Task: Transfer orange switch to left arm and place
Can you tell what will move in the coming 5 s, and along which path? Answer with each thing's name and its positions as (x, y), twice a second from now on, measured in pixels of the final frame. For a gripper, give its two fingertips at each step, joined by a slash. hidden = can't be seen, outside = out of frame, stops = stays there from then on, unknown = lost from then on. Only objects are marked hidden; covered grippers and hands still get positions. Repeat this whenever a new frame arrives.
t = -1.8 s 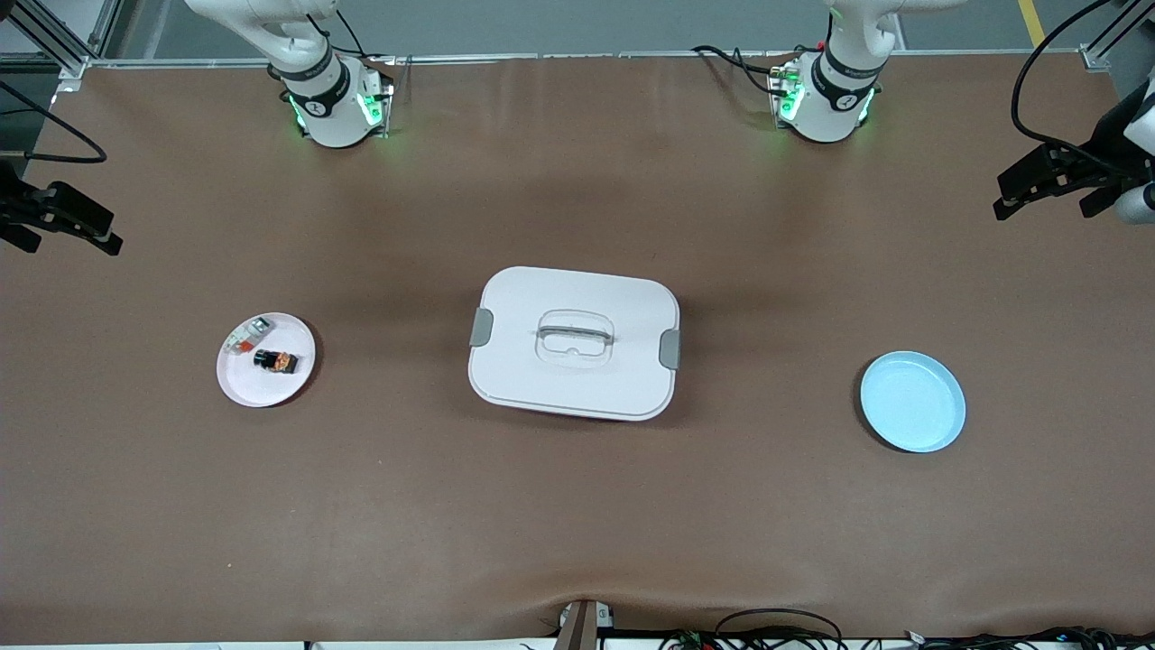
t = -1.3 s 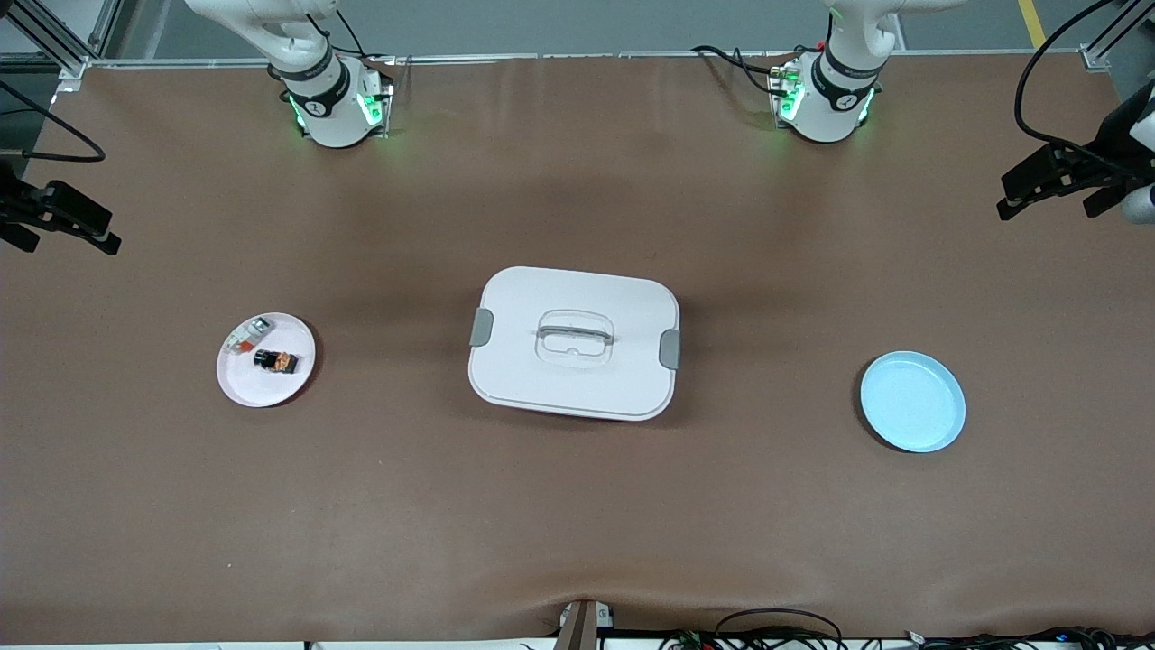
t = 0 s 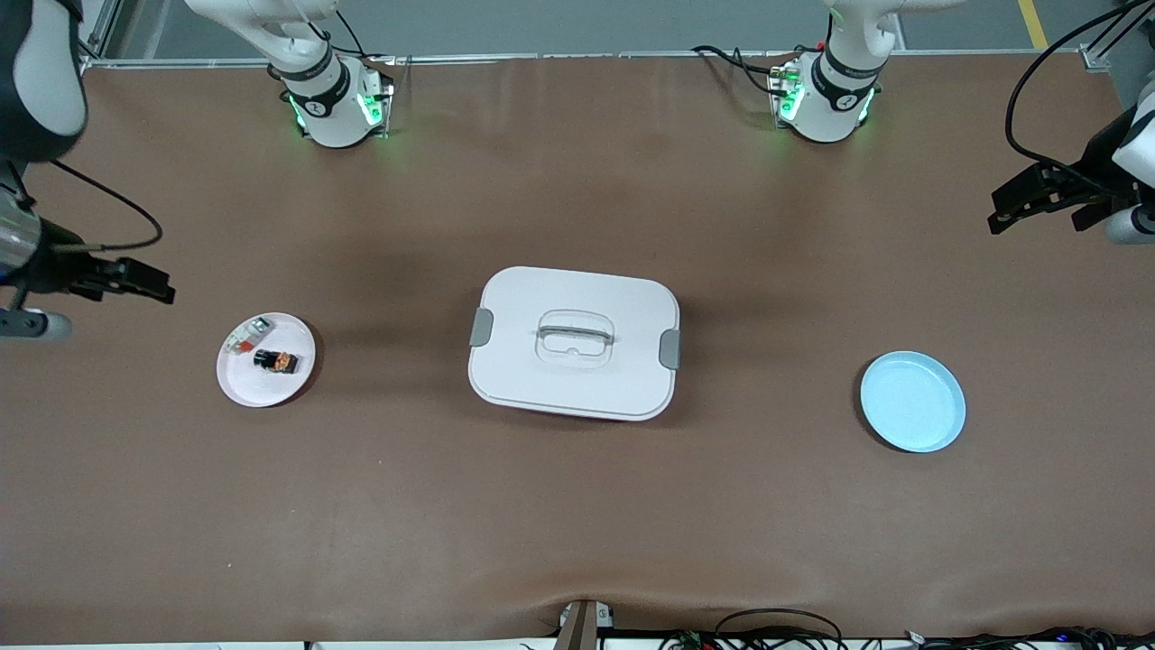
robot's right gripper: (104, 295)/(170, 298) (158, 337)/(217, 339) (191, 357)/(244, 359) (209, 369)/(258, 372) (226, 364)/(274, 369) (238, 359)/(283, 367) (243, 359)/(288, 367) (247, 356)/(292, 364) (254, 353)/(293, 360) (258, 354)/(291, 360) (240, 354)/(275, 357)

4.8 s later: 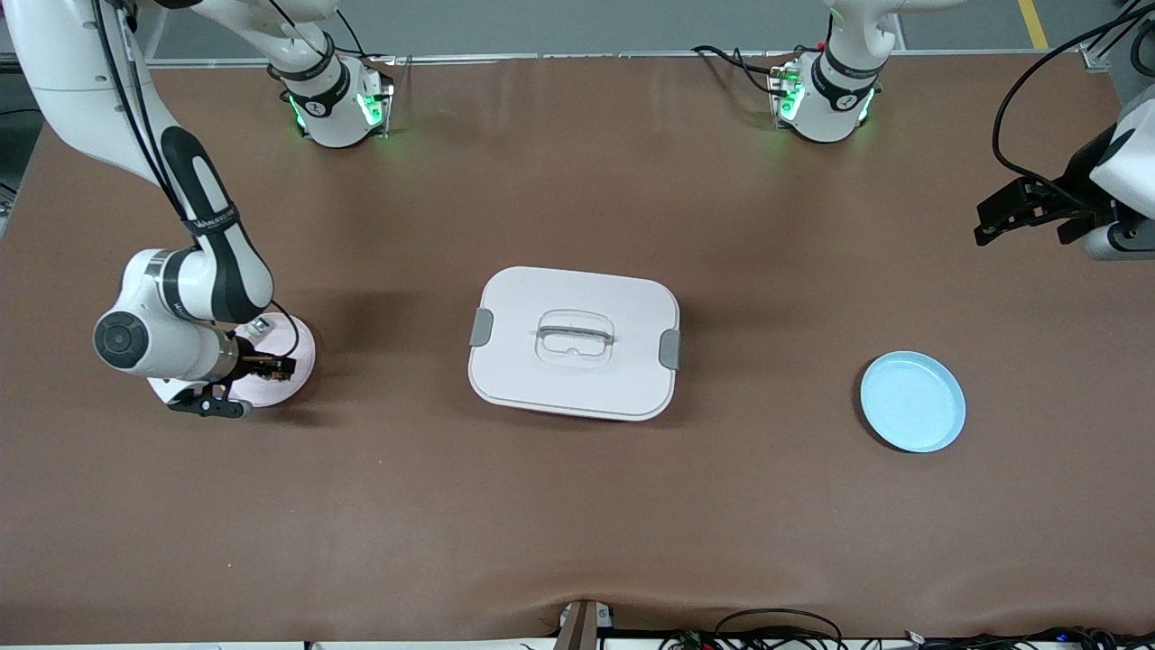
black and orange switch: (274, 367) (265, 330) (316, 300) (394, 273) (489, 249) (548, 248) (602, 251) (647, 252) (669, 247) stops
robot's left gripper: (981, 238)/(1057, 237) (976, 242)/(1052, 242) (970, 244)/(1046, 245) (970, 244)/(1045, 245) (968, 240)/(1042, 241) (918, 229)/(986, 236) (836, 220)/(893, 234) (753, 215)/(804, 235) (690, 224)/(732, 246) (668, 232)/(703, 253) (662, 238)/(688, 253)
robot's right gripper: (252, 362)/(286, 366) (230, 325)/(270, 329) (272, 282)/(316, 293) (364, 249)/(407, 263) (458, 230)/(498, 248) (549, 226)/(584, 249) (603, 224)/(630, 255) (639, 224)/(662, 259) (663, 218)/(684, 256) (671, 214)/(690, 253) (672, 213)/(691, 251)

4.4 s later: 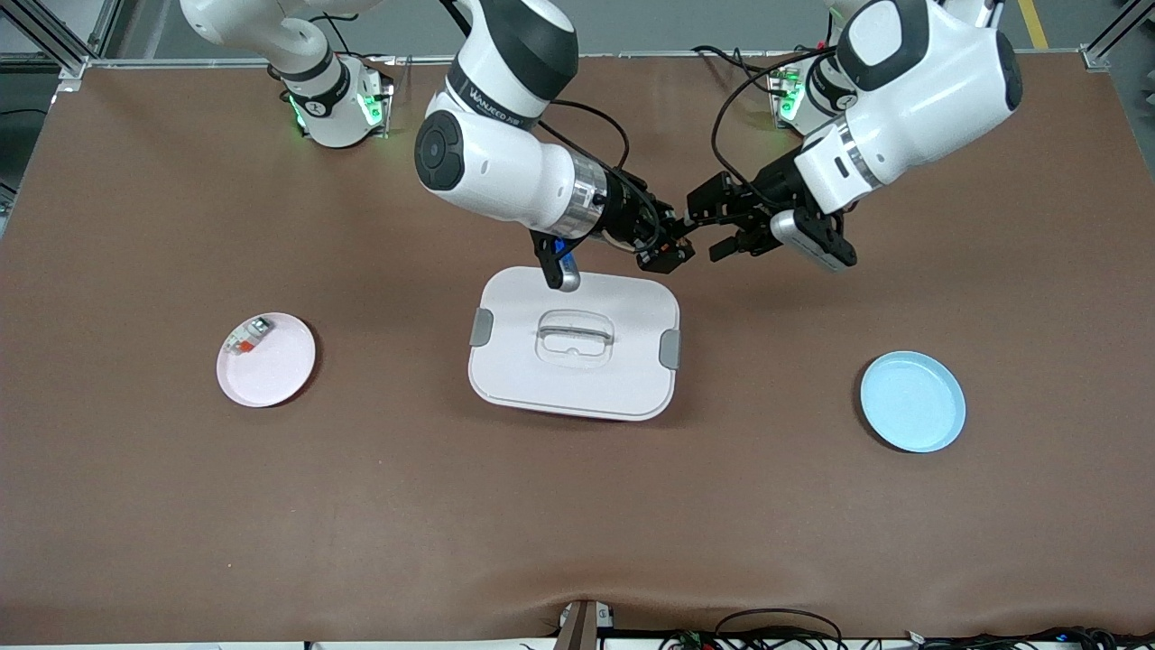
black and orange switch: (675, 242) (675, 242) (675, 242) (674, 243) (712, 254) (781, 273) (842, 290) (892, 304) (928, 329) (929, 358) (925, 375)
robot's left gripper: (674, 232)/(708, 253) (662, 237)/(690, 253) (664, 243)/(679, 252) (664, 245)/(679, 254) (687, 259)/(702, 267) (770, 282)/(787, 289) (839, 301)/(858, 308) (887, 309)/(907, 322) (922, 328)/(938, 344) (931, 355)/(941, 372) (925, 376)/(929, 395)
robot's right gripper: (670, 214)/(689, 253) (672, 213)/(691, 251) (673, 215)/(691, 254) (673, 217)/(692, 256) (666, 211)/(690, 264) (605, 214)/(636, 265) (503, 233)/(551, 265) (390, 257)/(447, 273) (273, 281)/(335, 284) (194, 283)/(259, 286) (134, 274)/(207, 280)

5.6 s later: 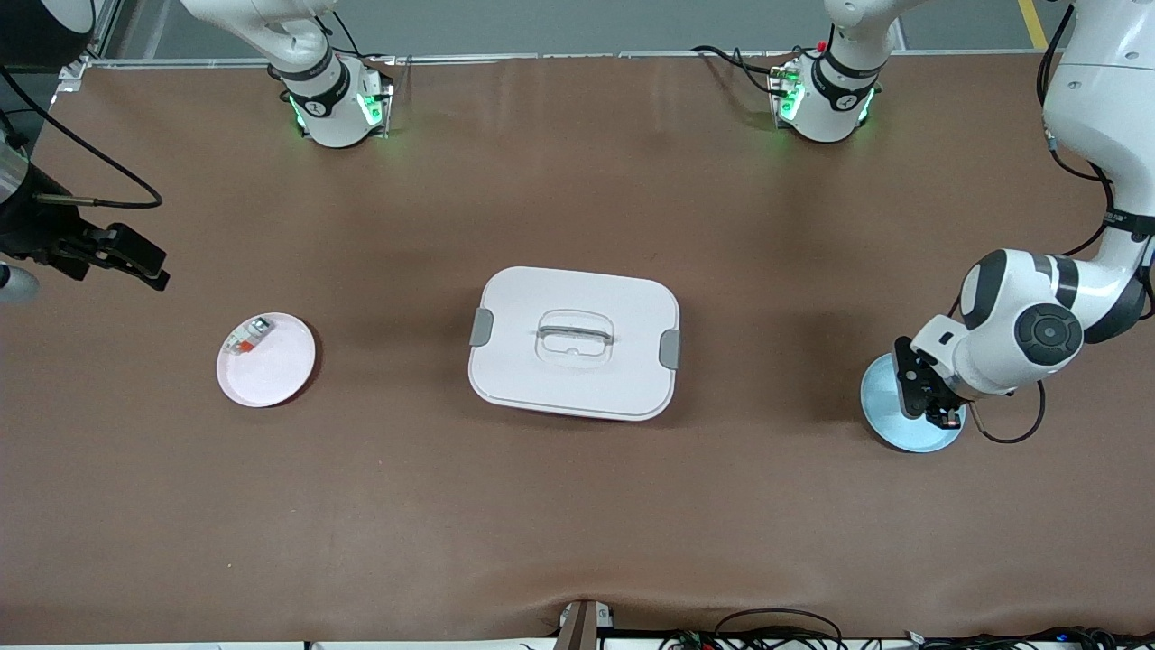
robot's left gripper: (917, 391)/(920, 408) (913, 394)/(918, 411) (902, 397)/(907, 416) (909, 388)/(926, 437) (953, 378)/(989, 429) (996, 372)/(1055, 411) (1013, 355)/(1086, 374) (1010, 324)/(1089, 334) (994, 273)/(1080, 272) (998, 233)/(1080, 231) (1002, 220)/(1082, 217)
robot's right gripper: (88, 274)/(162, 283) (103, 260)/(176, 270) (85, 259)/(154, 267) (85, 261)/(154, 265) (76, 259)/(147, 264) (87, 247)/(162, 249) (76, 248)/(152, 251) (40, 250)/(118, 255) (50, 253)/(127, 257) (75, 259)/(151, 261) (83, 232)/(158, 235)

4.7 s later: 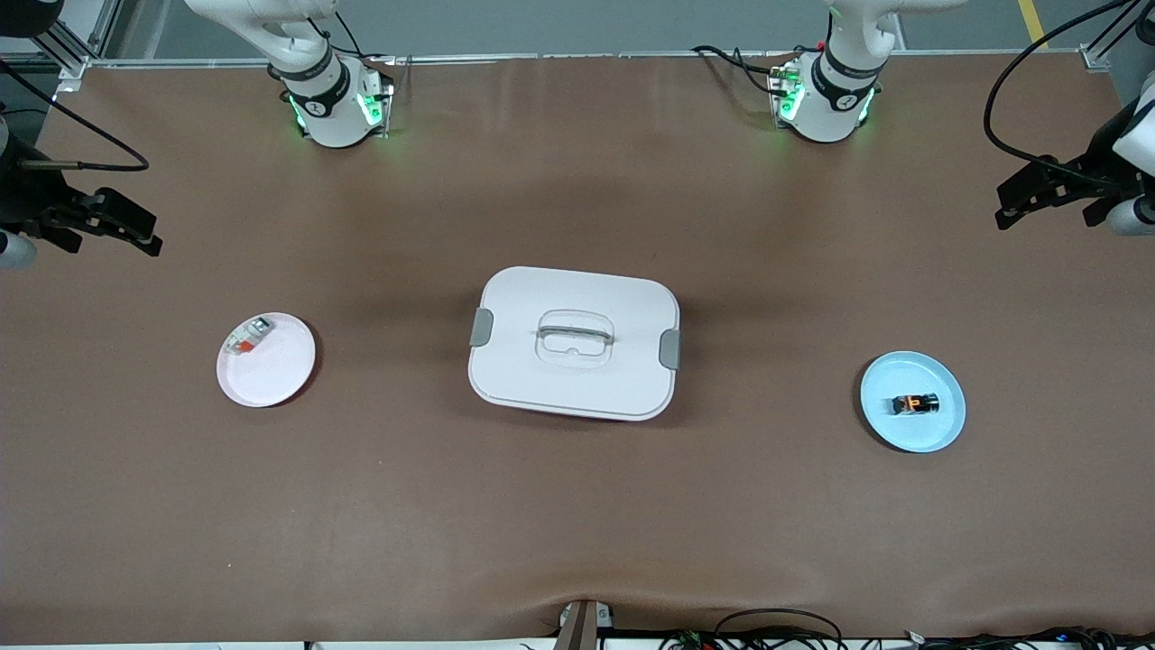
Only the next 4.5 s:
robot's left gripper: (1002, 223)/(1082, 221) (1001, 220)/(1080, 217) (996, 220)/(1075, 218) (981, 218)/(1058, 219) (980, 217)/(1057, 217) (986, 216)/(1065, 217) stops
robot's right gripper: (82, 246)/(156, 249) (84, 230)/(158, 233) (64, 228)/(140, 233) (49, 228)/(126, 232) stops

